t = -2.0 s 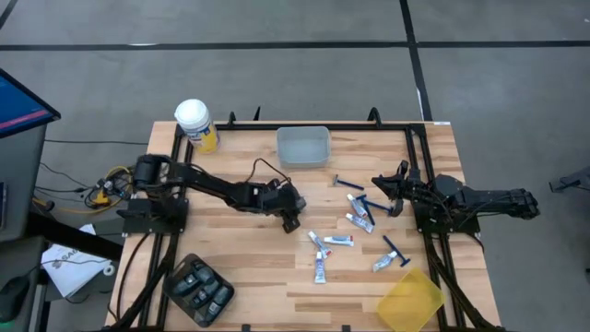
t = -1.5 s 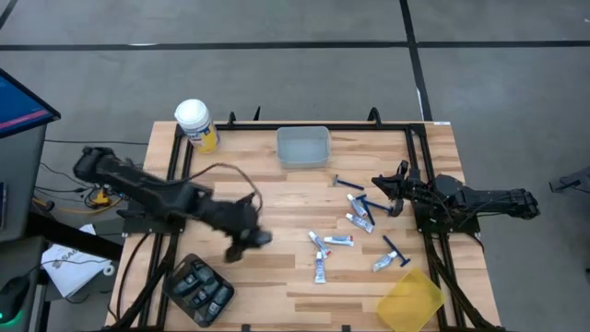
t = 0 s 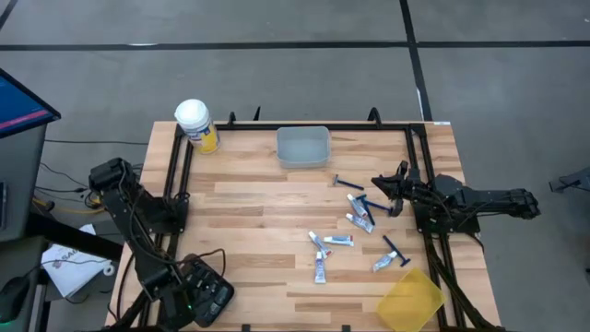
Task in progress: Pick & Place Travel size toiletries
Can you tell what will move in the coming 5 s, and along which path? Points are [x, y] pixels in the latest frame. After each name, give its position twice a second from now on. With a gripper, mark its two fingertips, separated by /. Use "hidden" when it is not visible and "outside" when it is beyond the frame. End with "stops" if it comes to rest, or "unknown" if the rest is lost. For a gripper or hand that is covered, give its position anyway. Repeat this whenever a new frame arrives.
robot's left gripper: [201, 305]/[192, 319] [199, 300]/[190, 314] [200, 298]/[192, 316] [220, 255]/[220, 260] [194, 189]/[194, 189] [189, 189]/[188, 190] [160, 195]/[160, 196] [176, 232]/[176, 232] [208, 217]/[208, 217] [223, 205]/[223, 205] [227, 201]/[226, 202]
robot's right gripper: [371, 179]/[371, 179] [371, 179]/[371, 179] [371, 179]/[371, 179] [371, 179]/[371, 179] [373, 177]/[373, 177] [373, 177]/[373, 177] [373, 177]/[373, 177] [374, 176]/[374, 176] [375, 174]/[375, 174] [378, 170]/[378, 170] [367, 158]/[367, 158]

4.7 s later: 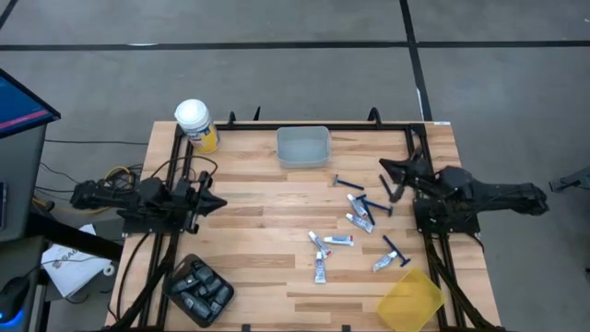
blue disposable razor: [348, 183] hidden hidden hidden [348, 183] [348, 183] [349, 184] [350, 183] [350, 175] [319, 176] [297, 178]
robot's right gripper: [379, 159]/[379, 159] [357, 163]/[358, 162] [342, 188]/[348, 175] [343, 191]/[348, 178] [341, 188]/[346, 177] [340, 183]/[341, 181] [340, 181]/[340, 181] [341, 181]/[341, 181] [341, 172]/[341, 172] [317, 143]/[317, 143] [301, 146]/[301, 146]

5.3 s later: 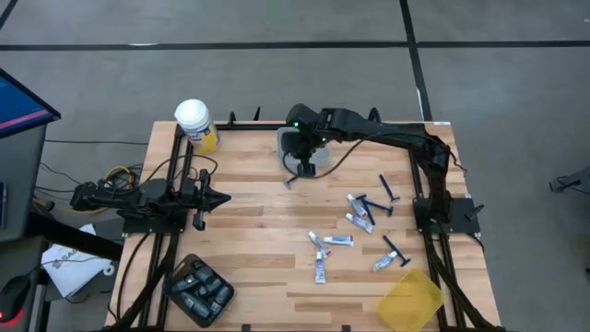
blue disposable razor: [297, 178] [297, 178] hidden hidden hidden hidden hidden hidden [301, 132] [303, 138] [304, 148]
robot's right gripper: [289, 156]/[289, 156] [285, 174]/[283, 171] [288, 182]/[283, 171] [289, 184]/[284, 174] [293, 185]/[289, 176] [294, 184]/[293, 181] [291, 191]/[291, 190] [269, 167]/[268, 165] [288, 130]/[288, 128] [295, 137]/[296, 136] [298, 146]/[298, 145]

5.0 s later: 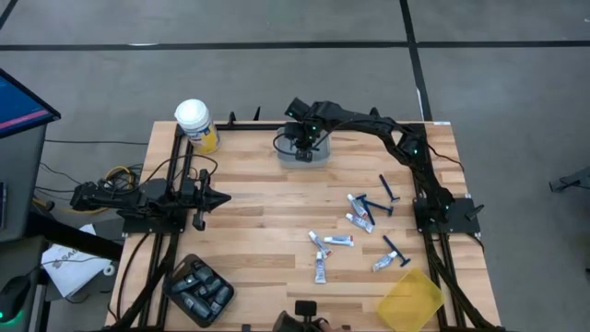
robot's right gripper: [298, 146]/[298, 145] [298, 145]/[298, 143] [296, 144]/[297, 142] [297, 145]/[298, 143] [299, 146]/[299, 143] [324, 137]/[328, 125] [375, 151]/[384, 143] [387, 185]/[400, 180] [383, 192]/[394, 185] [384, 197]/[394, 189] [384, 194]/[390, 190]

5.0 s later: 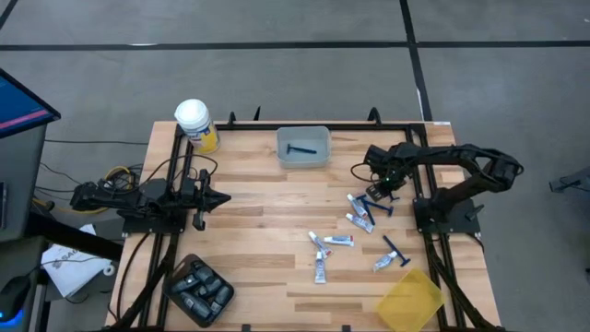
blue disposable razor: [389, 188] [385, 190] [374, 173] [338, 141] [304, 139] [300, 152] [299, 154] stops
robot's right gripper: [384, 194]/[390, 190] [386, 192]/[387, 191] [373, 174]/[374, 173] [337, 140]/[337, 139] [306, 139]/[306, 138] [303, 152]/[304, 151] [304, 154]/[304, 153] [303, 153]/[303, 152] [303, 155]/[304, 151] [323, 150]/[327, 139] [367, 172]/[372, 162]

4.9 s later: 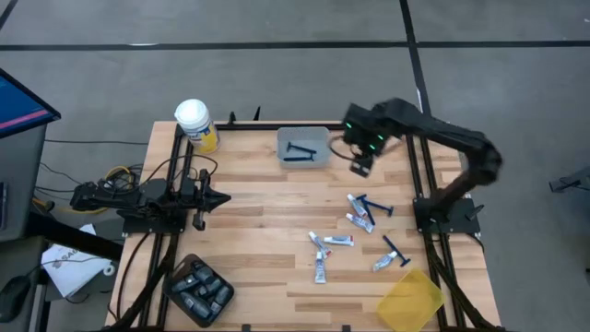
blue disposable razor: [379, 207] [379, 207] [379, 207] [379, 207] [383, 207] [362, 186] [314, 148] [307, 149] stops
robot's right gripper: [360, 163]/[365, 153] [379, 199]/[385, 190] [377, 207]/[382, 199] [379, 208]/[382, 204] [385, 207]/[386, 206] [363, 189]/[364, 188] [311, 141]/[312, 140] [307, 145]/[308, 144] [308, 150]/[309, 147] [313, 148]/[316, 141] [353, 162]/[361, 153]

